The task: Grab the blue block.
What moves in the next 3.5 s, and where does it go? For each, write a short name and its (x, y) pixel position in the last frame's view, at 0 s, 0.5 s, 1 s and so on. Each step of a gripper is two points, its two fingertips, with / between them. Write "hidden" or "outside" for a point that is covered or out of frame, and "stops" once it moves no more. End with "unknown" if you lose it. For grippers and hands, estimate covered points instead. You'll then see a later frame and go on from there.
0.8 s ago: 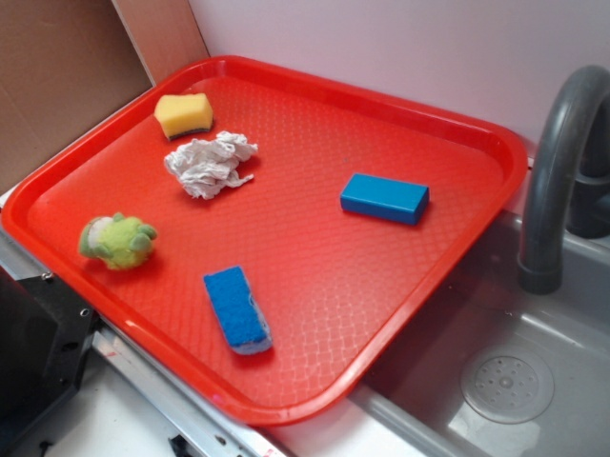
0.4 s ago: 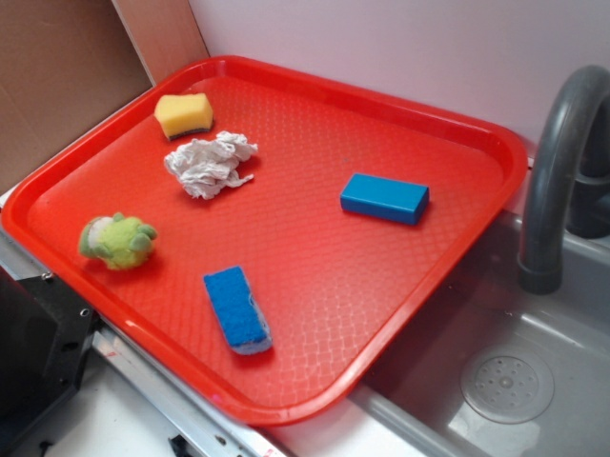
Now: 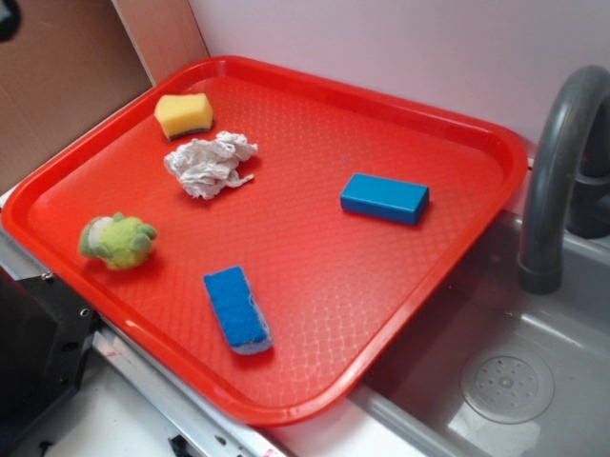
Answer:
blue rectangular block: (385, 198) (385, 198) (385, 198) (385, 198) (385, 198) (386, 197) (340, 157) (223, 55)
robot's right gripper: outside/(15, 25) (166, 1)/(157, 53) (302, 42)/(278, 92) (380, 128)/(348, 173) (398, 187)/(366, 231) (405, 197)/(385, 231) (374, 179)/(362, 212) (243, 40)/(258, 66)

